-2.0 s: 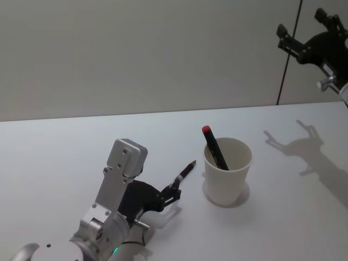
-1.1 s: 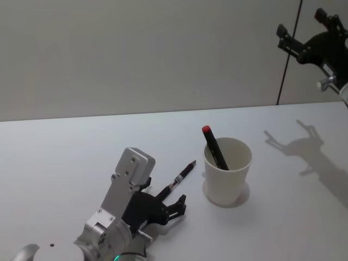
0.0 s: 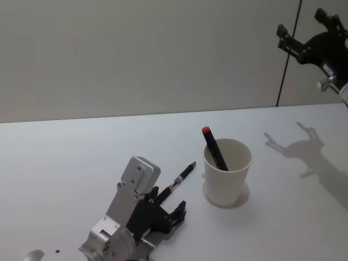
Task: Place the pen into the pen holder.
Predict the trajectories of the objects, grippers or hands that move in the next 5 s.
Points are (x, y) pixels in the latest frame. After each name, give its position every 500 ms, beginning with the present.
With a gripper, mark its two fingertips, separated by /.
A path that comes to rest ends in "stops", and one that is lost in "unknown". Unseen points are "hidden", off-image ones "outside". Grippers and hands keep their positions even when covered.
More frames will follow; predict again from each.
black ballpoint pen: (175, 183) (175, 184) (174, 184) (174, 185) (175, 185) (177, 186) (178, 187) (178, 186) (173, 174) (167, 137) (162, 88)
robot's left gripper: (157, 194)/(181, 208) (158, 195)/(179, 208) (159, 196)/(177, 207) (160, 198)/(175, 206) (161, 199)/(173, 206) (162, 200)/(171, 205) (163, 201)/(170, 205) (163, 201)/(170, 205) (158, 190)/(164, 194) (154, 151)/(161, 155) (148, 109)/(156, 112)

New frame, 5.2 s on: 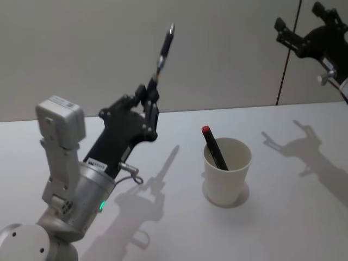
black ballpoint pen: (159, 67) (147, 21) (138, 3) (158, 7) (184, 43) (192, 65) (192, 72) (188, 74) (182, 67) (186, 65) (188, 65)
robot's left gripper: (145, 87)/(154, 90) (137, 33)/(147, 36) (130, 7)/(141, 9) (149, 29)/(159, 33) (168, 63)/(178, 69) (174, 85)/(182, 91) (173, 92)/(181, 98) (168, 91)/(176, 97) (161, 84)/(170, 90) (168, 85)/(177, 90) (170, 85)/(178, 91)
robot's right gripper: (277, 21)/(313, 6) (267, 6)/outside (257, 4)/outside (238, 2)/outside outside outside outside outside (265, 44)/(276, 41) (262, 69)/(279, 63) (255, 60)/(268, 59)

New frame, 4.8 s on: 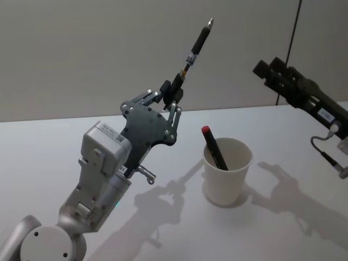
black ballpoint pen: (188, 65) (189, 66) (188, 67) (187, 68) (185, 69) (183, 69) (183, 69) (183, 69) (183, 70) (183, 69) (188, 63)
robot's left gripper: (169, 84)/(178, 90) (169, 86)/(178, 91) (170, 87)/(178, 93) (169, 88)/(178, 94) (166, 89)/(175, 94) (165, 89)/(174, 95) (165, 89)/(174, 94) (165, 89)/(174, 94) (165, 89)/(174, 94) (158, 83)/(183, 98) (149, 78)/(191, 104)
robot's right gripper: (258, 65)/(273, 61) (252, 49)/(260, 56) (240, 32)/(239, 51) (212, 26)/(209, 49) (190, 28)/(188, 51) (179, 32)/(179, 52) (176, 38)/(176, 47) (177, 43)/(178, 46) (177, 43)/(177, 46) (177, 43)/(177, 46) (183, 34)/(184, 37)

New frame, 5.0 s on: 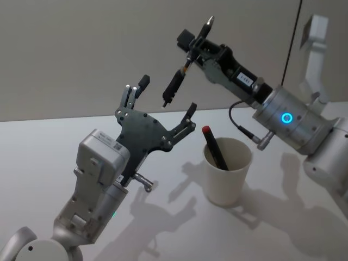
black ballpoint pen: (188, 63) (221, 56) (252, 71) (270, 108) (273, 107) (278, 74) (262, 87) (244, 99) (233, 103) (218, 143) (216, 156)
robot's right gripper: (183, 34)/(184, 37) (214, 19)/(215, 21) (249, 46)/(252, 47) (262, 96)/(265, 95) (266, 89)/(269, 88) (274, 46)/(277, 46) (252, 66)/(255, 65) (233, 81)/(236, 80) (219, 85)/(222, 84) (210, 88)/(219, 84) (206, 85)/(223, 78)

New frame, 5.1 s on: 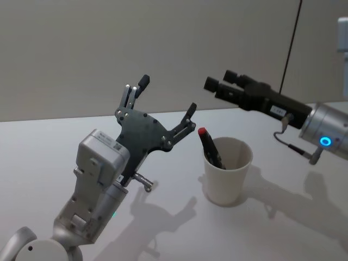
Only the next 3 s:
robot's left gripper: (148, 77)/(192, 104) (148, 78)/(192, 104) (148, 77)/(192, 104) (149, 79)/(191, 104) (149, 86)/(186, 106) (145, 92)/(180, 109) (144, 92)/(179, 109)
robot's right gripper: (208, 80)/(227, 72) (239, 49)/(261, 41) (281, 19)/(309, 11) (282, 26)/(311, 18) (274, 59)/(306, 49) (270, 89)/(304, 78) (268, 115)/(304, 104)

